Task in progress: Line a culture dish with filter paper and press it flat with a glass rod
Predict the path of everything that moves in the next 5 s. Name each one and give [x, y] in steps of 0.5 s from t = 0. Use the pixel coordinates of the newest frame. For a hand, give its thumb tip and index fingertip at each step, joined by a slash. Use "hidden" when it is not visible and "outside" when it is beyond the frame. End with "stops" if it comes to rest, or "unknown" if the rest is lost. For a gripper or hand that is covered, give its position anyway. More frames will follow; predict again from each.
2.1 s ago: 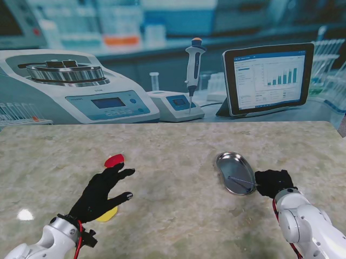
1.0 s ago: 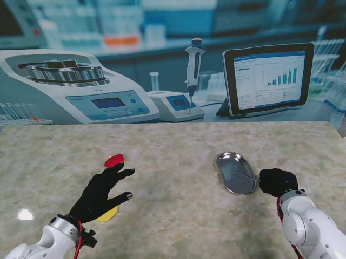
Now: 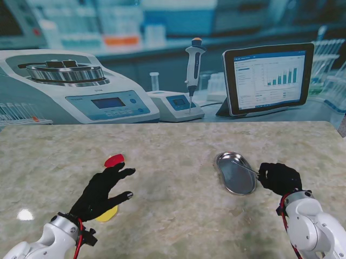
clear glass rod: [251, 170] [241, 171] [222, 174] [204, 185] [188, 192] [179, 194] [172, 194] [170, 193] [167, 193] stops
left hand: [132, 194]/[135, 170] [133, 193]/[136, 169] [134, 191]/[137, 167] [136, 187]/[142, 167] [138, 182]/[149, 167] [142, 185]/[155, 172] [144, 190]/[158, 184] [145, 195]/[158, 197] [149, 198]/[159, 203] [152, 199]/[158, 208] [157, 197]/[154, 205]
right hand: [257, 176]/[260, 172] [246, 177]/[249, 172] [229, 182]/[231, 176] [211, 192]/[212, 186] [196, 198]/[197, 191] [187, 199]/[187, 192] [182, 199]/[182, 191] [180, 197]/[179, 190] [176, 197]/[175, 190] [175, 197]/[174, 189] [174, 196]/[172, 189]

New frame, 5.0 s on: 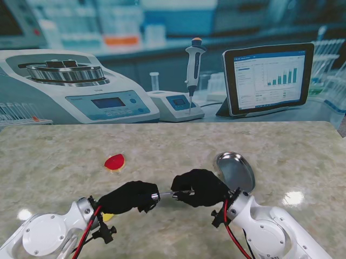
clear glass rod: [165, 194] [164, 194] [164, 191] [160, 186] [149, 178] [133, 169] [111, 159] [101, 160] stops
left hand: [157, 197]/[154, 205] [159, 196]/[151, 203] [159, 190]/[151, 196] [155, 186]/[148, 191] [148, 179]/[141, 183] [138, 169]/[131, 173] [122, 158]/[115, 162] [113, 158]/[106, 160] stops
right hand: [174, 196]/[172, 189] [172, 197]/[171, 189] [172, 199]/[169, 187] [178, 198]/[173, 167] [181, 196]/[180, 168] [183, 193]/[185, 167] stops

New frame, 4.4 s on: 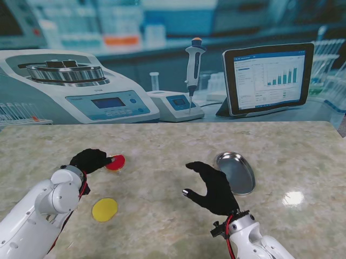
clear glass rod: [101, 162] [99, 162] [98, 162] [97, 163] [97, 165] [97, 165] [98, 165] [99, 167] [100, 166] [99, 167] [102, 170]
left hand: [114, 159]/[106, 162] [112, 159]/[106, 162] [111, 160]/[105, 162] [110, 161]/[103, 163] [108, 164]/[101, 165] [108, 164]/[101, 165] [110, 165]/[103, 166] [111, 167]/[104, 167] [112, 166]/[105, 166] [112, 167]/[104, 166] [114, 172]/[107, 170]

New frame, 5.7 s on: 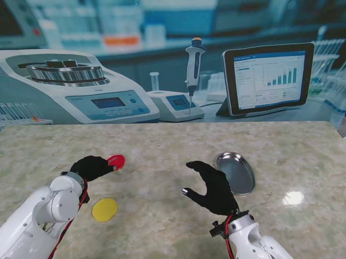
clear glass rod: [103, 166] [102, 168] [105, 172] [105, 171] [101, 169] [99, 169] [99, 169] [99, 171] [97, 168] [99, 162] [114, 165]
left hand: [115, 168]/[108, 166] [115, 170]/[107, 168] [117, 174]/[110, 172] [117, 173]/[110, 171] [114, 171]/[107, 169] [112, 171]/[105, 169] [113, 171]/[105, 168] [112, 173]/[105, 171] [110, 170]/[103, 168] [112, 165]/[104, 163] [123, 169]/[116, 166]

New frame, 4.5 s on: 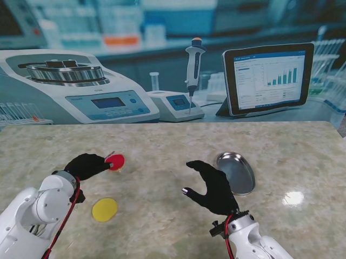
clear glass rod: [99, 162] [115, 165] [129, 170] [139, 176] [147, 181] [150, 182] [150, 183] [150, 187] [151, 187] [152, 184] [150, 183]
left hand: [112, 165]/[104, 163] [124, 169]/[117, 166] [133, 175]/[127, 171] [140, 183]/[135, 178] [148, 188]/[142, 182] [151, 190]/[146, 183] [152, 190]/[147, 184] [153, 193]/[148, 187] [154, 192]/[149, 187] [152, 192]/[149, 192] [148, 195]/[153, 194]
right hand: [183, 190]/[187, 163] [184, 188]/[185, 162] [182, 185]/[180, 159] [174, 183]/[170, 157] [163, 184]/[158, 160] [157, 188]/[156, 171] [155, 189]/[159, 179] [154, 189]/[162, 181] [155, 189]/[162, 181] [154, 188]/[162, 180] [155, 186]/[163, 179]

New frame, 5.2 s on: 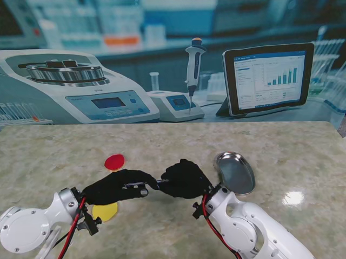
clear glass rod: [150, 182] [153, 179] [162, 179] [174, 177] [200, 170] [223, 166] [236, 170] [245, 176] [252, 183] [251, 185] [248, 186]
left hand: [146, 192]/[157, 188] [140, 182]/[156, 167] [134, 175]/[145, 157] [130, 173]/[138, 152] [135, 186]/[142, 164] [139, 195]/[146, 172] [138, 196]/[145, 173] stops
right hand: [156, 185]/[163, 179] [156, 185]/[165, 179] [165, 184]/[174, 178] [178, 183]/[187, 177] [203, 175]/[212, 170] [225, 171]/[234, 166] [239, 175]/[247, 171] [248, 181]/[256, 176] [255, 187]/[263, 183] [255, 189]/[261, 184] [254, 190]/[258, 184]

